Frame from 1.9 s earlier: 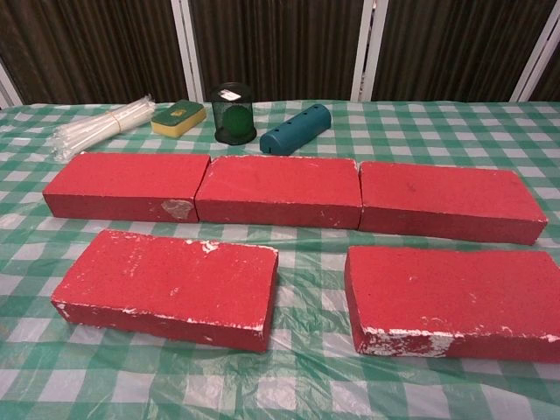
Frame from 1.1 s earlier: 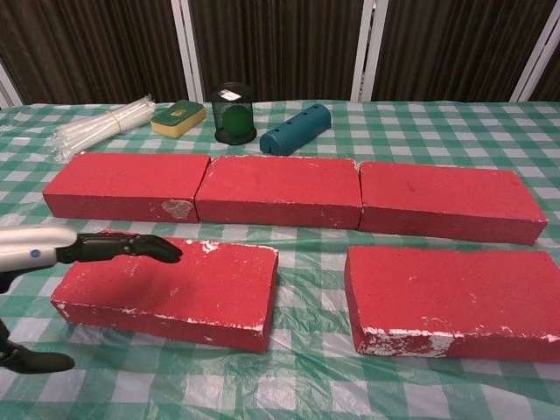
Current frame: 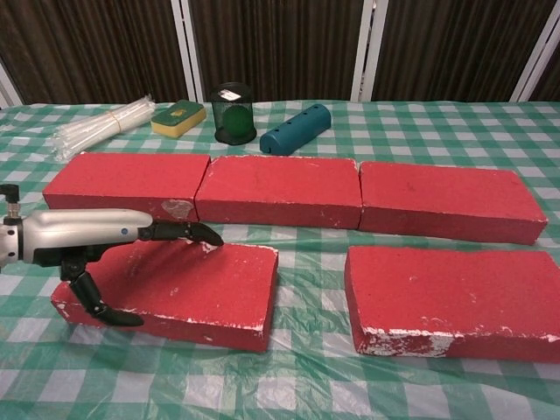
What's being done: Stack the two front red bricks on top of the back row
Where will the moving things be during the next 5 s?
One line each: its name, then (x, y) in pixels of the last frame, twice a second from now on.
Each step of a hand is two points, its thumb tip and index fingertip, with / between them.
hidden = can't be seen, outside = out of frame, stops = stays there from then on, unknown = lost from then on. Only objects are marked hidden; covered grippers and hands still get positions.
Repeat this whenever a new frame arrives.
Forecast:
red brick with chipped edges: (169, 287) (169, 287) (170, 277) (173, 243) (196, 159) (239, 150) (244, 151) (233, 157) (227, 161) (224, 159) (224, 164)
left robot hand: (143, 321)/(221, 243) (143, 317)/(217, 243) (145, 309)/(215, 235) (151, 271)/(218, 191) (184, 183)/(232, 110) (231, 169)/(270, 107) (235, 168)/(275, 109) (224, 172)/(266, 115) (218, 174)/(260, 120) (216, 172)/(258, 123) (214, 175)/(258, 127)

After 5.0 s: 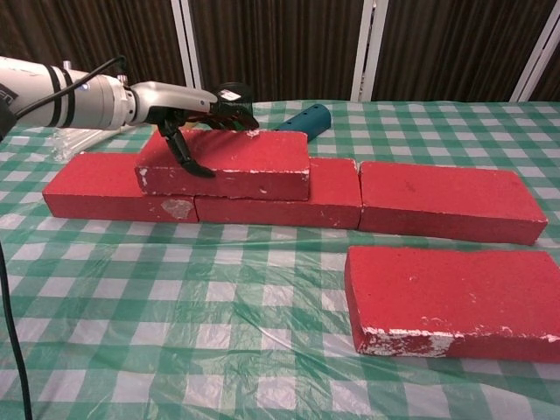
red brick with large white worn patch: (466, 302) (466, 302) (466, 302) (466, 302) (466, 302) (467, 294) (477, 256) (470, 174) (453, 128) (429, 144) (415, 159)
left robot hand: (214, 175)/(258, 127) (187, 183)/(234, 128) (67, 230)/(121, 145) (8, 260)/(48, 161) (0, 261)/(27, 161) (0, 263)/(29, 163) (0, 260)/(26, 161) (0, 258)/(24, 158) (0, 264)/(31, 164) stops
right robot hand: outside outside (558, 311)/(537, 208) (532, 330)/(483, 222) (498, 350)/(433, 243) (488, 337)/(432, 236) (501, 299)/(446, 201) (492, 210)/(449, 120) (461, 150)/(436, 85) (436, 162)/(407, 106) (421, 176)/(392, 121)

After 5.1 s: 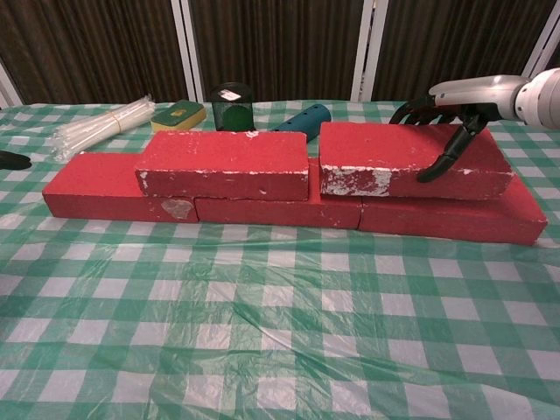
red brick with large white worn patch: (413, 161) (407, 164) (402, 169) (402, 167) (403, 171) (404, 172) (404, 172) (403, 172) (398, 173) (393, 173) (393, 173)
right robot hand: (418, 178)/(389, 123) (411, 181)/(385, 126) (406, 187)/(381, 124) (405, 187)/(379, 123) (409, 190)/(380, 124) (464, 180)/(434, 105) (550, 182)/(517, 98) (544, 207)/(508, 127) (516, 218)/(477, 137) (513, 218)/(473, 136) outside

